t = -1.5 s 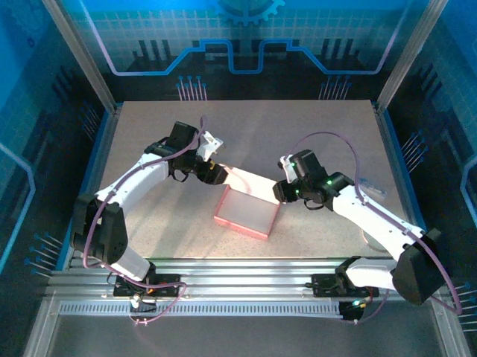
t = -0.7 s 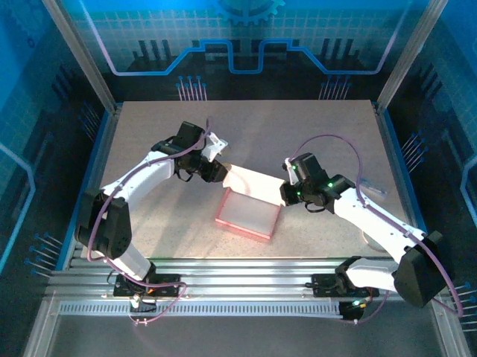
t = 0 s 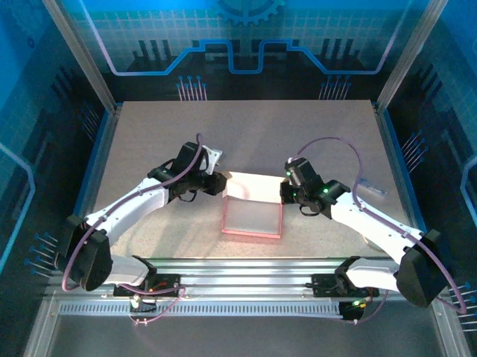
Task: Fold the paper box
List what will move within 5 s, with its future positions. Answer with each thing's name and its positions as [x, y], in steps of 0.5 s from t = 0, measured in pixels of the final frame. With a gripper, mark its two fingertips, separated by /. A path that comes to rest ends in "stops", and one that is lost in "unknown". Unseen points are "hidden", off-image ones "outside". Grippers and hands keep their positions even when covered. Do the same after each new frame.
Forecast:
pink paper box: [253, 205] [254, 205] [254, 206] [255, 210] [256, 215] [256, 218] stops
robot's left gripper: [222, 182]/[225, 183] [223, 183]/[224, 183] [224, 186]/[225, 186] [224, 193]/[224, 193] [224, 199]/[225, 199] [226, 203]/[226, 203] [227, 215]/[228, 215] [227, 221]/[228, 221] [223, 223]/[228, 224] [218, 226]/[225, 228] [213, 207]/[232, 210]
robot's right gripper: [285, 189]/[287, 189] [282, 185]/[285, 186] [281, 186]/[283, 187] [281, 190]/[284, 191] [281, 196]/[283, 196] [281, 200]/[283, 200] [282, 210]/[284, 210] [282, 215]/[286, 215] [280, 219]/[289, 219] [286, 222]/[300, 220] [275, 206]/[298, 203]

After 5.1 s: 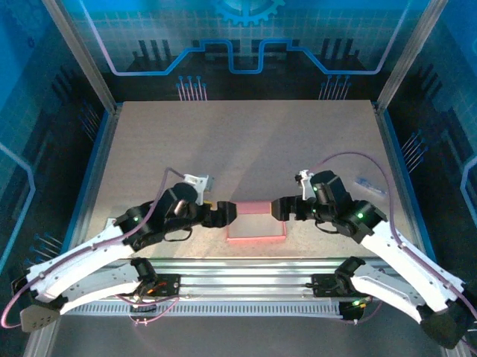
robot's left gripper: [213, 205]/[235, 208] [222, 200]/[246, 200] [235, 208]/[256, 206] [235, 220]/[256, 218] [226, 221]/[248, 219] [223, 234]/[246, 230] [233, 234]/[252, 229] [233, 233]/[252, 228] [220, 235]/[240, 231] [228, 231]/[244, 230] [234, 232]/[244, 231]
robot's right gripper: [273, 206]/[295, 203] [266, 207]/[286, 203] [261, 211]/[280, 209] [262, 218]/[281, 218] [269, 218]/[289, 217] [274, 224]/[295, 225] [271, 224]/[291, 225] [272, 226]/[291, 227] [277, 224]/[298, 225] [281, 223]/[294, 223] [283, 226]/[291, 226]

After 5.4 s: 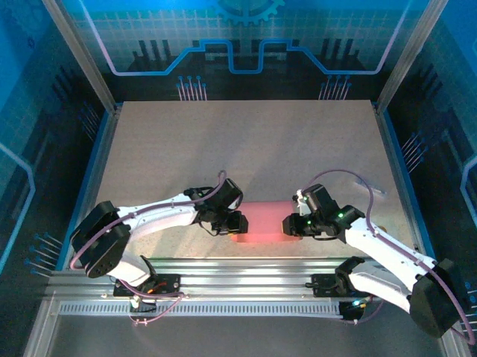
robot's left gripper: [237, 232]/[245, 231] [237, 235]/[244, 234] [235, 233]/[245, 232] [240, 232]/[253, 232] [246, 230]/[261, 229] [240, 230]/[263, 228] [228, 230]/[252, 228] [219, 230]/[242, 228] [220, 231]/[241, 228] [229, 228]/[251, 225] [232, 231]/[253, 227]
robot's right gripper: [284, 227]/[290, 228] [285, 229]/[290, 229] [285, 229]/[291, 228] [273, 224]/[283, 223] [270, 227]/[287, 229] [268, 227]/[284, 229] [258, 227]/[277, 228] [269, 215]/[290, 214] [276, 222]/[300, 220] [273, 228]/[295, 228] [270, 227]/[292, 227]

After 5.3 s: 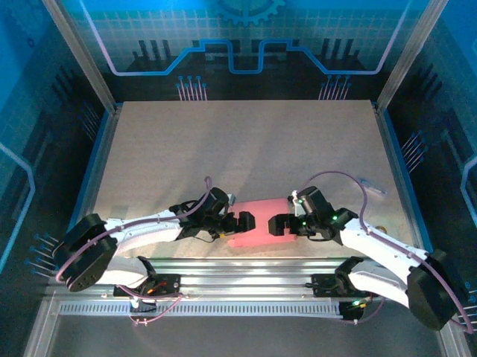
pink paper box: [261, 222] [259, 217] [257, 219] [258, 218] [258, 218] [259, 217] [259, 215] stops
robot's left gripper: [232, 231]/[253, 226] [230, 219]/[250, 212] [225, 218]/[244, 209] [227, 213]/[246, 200] [226, 214]/[246, 200] [226, 212]/[246, 198] [228, 207]/[247, 193] [224, 206]/[244, 194] [217, 195]/[233, 195] [222, 196]/[231, 197] [224, 199]/[231, 200]
robot's right gripper: [271, 227]/[292, 226] [273, 220]/[293, 221] [272, 213]/[290, 217] [272, 212]/[291, 218] [272, 209]/[291, 216] [271, 207]/[291, 215] [272, 203]/[292, 211] [276, 203]/[297, 209] [283, 203]/[300, 202] [289, 205]/[300, 203] [290, 205]/[298, 204]

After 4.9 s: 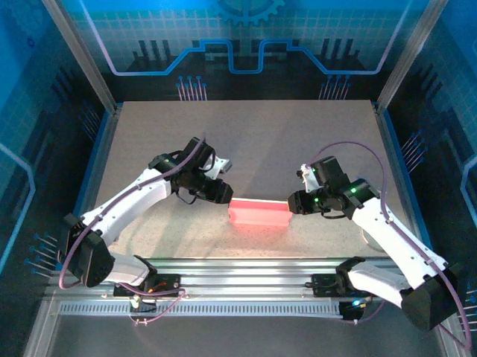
robot's left gripper: [223, 197]/[231, 199] [224, 202]/[230, 204] [227, 203]/[229, 203] [228, 202]/[229, 203] [228, 203]/[229, 204] [228, 204]/[229, 204] [229, 205]/[230, 206] [230, 206]/[231, 206] [228, 206]/[232, 206] [227, 200]/[233, 201] [235, 197]/[241, 197]

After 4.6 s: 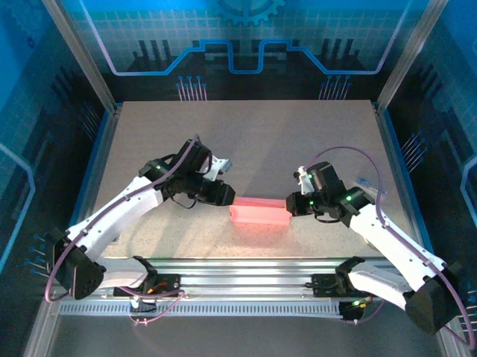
robot's left gripper: [228, 200]/[234, 201] [235, 196]/[241, 197] [235, 202]/[240, 203] [234, 203]/[239, 203] [233, 194]/[244, 194] [212, 197]/[230, 203] [202, 214]/[218, 223] stops
robot's right gripper: [287, 204]/[289, 204] [287, 205]/[289, 205] [287, 205]/[288, 205] [287, 206]/[289, 206] [282, 205]/[293, 203] [263, 212]/[279, 194] [261, 204]/[267, 197] [262, 200]/[263, 200] [260, 202]/[260, 201] [249, 198]/[258, 186] [250, 214]/[259, 195]

